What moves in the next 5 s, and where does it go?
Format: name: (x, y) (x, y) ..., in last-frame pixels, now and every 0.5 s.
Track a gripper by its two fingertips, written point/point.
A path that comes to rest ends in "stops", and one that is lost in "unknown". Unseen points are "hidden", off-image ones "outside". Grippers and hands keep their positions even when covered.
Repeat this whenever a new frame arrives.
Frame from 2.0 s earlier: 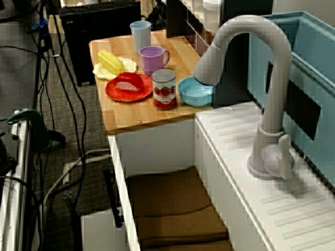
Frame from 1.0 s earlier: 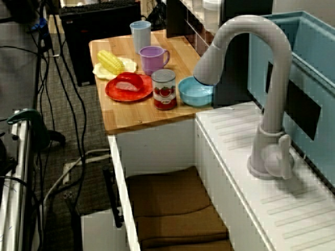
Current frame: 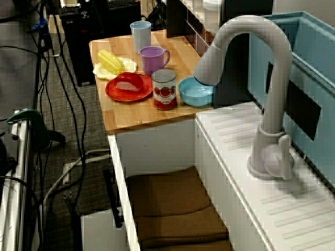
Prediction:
yellow toy corn cob: (111, 62) (111, 62) (111, 62) (111, 62) (111, 62) (111, 62) (112, 62) (113, 62) (112, 58) (111, 52) (110, 47)
black robot gripper: (92, 36)/(109, 26) (95, 39)/(111, 29) (97, 43)/(114, 31) (99, 49)/(116, 36) (102, 55)/(117, 41) (104, 61)/(118, 46) (105, 63)/(119, 49) (107, 66)/(120, 52) (107, 61)/(119, 49) (106, 55)/(118, 44) (105, 49)/(116, 40)

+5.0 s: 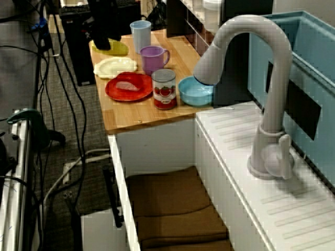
yellow toy corn cob: (110, 47) (117, 45) (132, 47) (148, 49) (157, 53) (159, 54) (164, 56) (173, 60) (182, 64) (189, 69) (190, 71)
black robot gripper: (105, 49)/(116, 40) (114, 48)/(123, 37) (130, 51)/(135, 39) (146, 54)/(150, 40) (154, 58)/(160, 43) (155, 59)/(162, 44) (155, 60)/(164, 45) (157, 61)/(165, 45) (158, 63)/(167, 45) (154, 61)/(161, 44) (153, 52)/(154, 37)

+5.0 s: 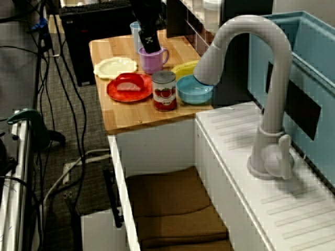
red and white tomato can: (164, 91) (164, 91) (164, 91) (164, 91) (164, 91) (164, 91) (169, 99) stops
black robot gripper: (153, 52)/(154, 37) (156, 57)/(146, 42) (156, 68)/(147, 51) (156, 68)/(151, 50) (156, 68)/(155, 49) (155, 75)/(160, 50) (151, 84)/(159, 58) (153, 73)/(158, 48) (152, 69)/(157, 45) (163, 71)/(165, 47) (169, 78)/(174, 52)

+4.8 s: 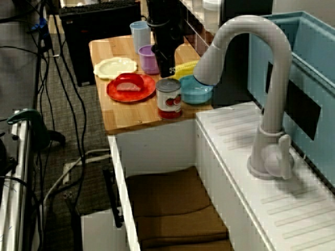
red and white tomato can: (169, 99) (169, 100) (170, 100) (170, 100) (170, 100) (170, 100) (169, 101) (177, 151) (196, 191) (211, 214) (211, 214)
black robot gripper: (168, 77)/(173, 51) (170, 79)/(176, 53) (170, 74)/(175, 49) (168, 73)/(174, 49) (166, 76)/(174, 51) (168, 80)/(178, 52) (162, 86)/(174, 55) (155, 89)/(171, 56) (155, 86)/(169, 54) (155, 82)/(167, 52) (153, 81)/(165, 51)

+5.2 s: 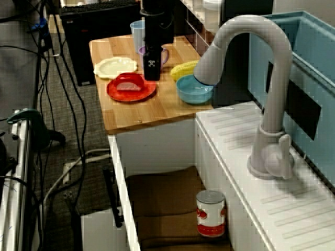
light blue bowl: (195, 89) (195, 89) (195, 89) (195, 89) (195, 89) (195, 89) (195, 89) (195, 89) (195, 89) (193, 89) (185, 88)
black robot gripper: (152, 80)/(164, 50) (153, 85)/(164, 71) (155, 82)/(167, 67) (160, 80)/(172, 64) (165, 82)/(177, 65) (170, 86)/(181, 70) (175, 90)/(185, 75) (177, 94)/(187, 78) (176, 100)/(186, 83) (176, 104)/(185, 89) (174, 100)/(180, 92)

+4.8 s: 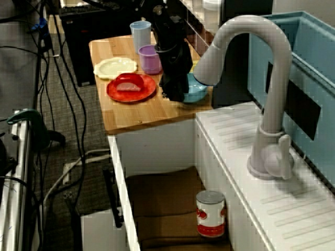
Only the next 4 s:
light blue bowl: (189, 88) (178, 87) (166, 86) (158, 88) (155, 94) (155, 99) (154, 101) stops
black robot gripper: (178, 101)/(184, 93) (169, 98)/(174, 90) (158, 97)/(163, 89) (148, 100)/(154, 92) (145, 102)/(151, 94) (146, 98)/(152, 86) (146, 92)/(151, 77) (146, 86)/(150, 68) (146, 81)/(150, 62)

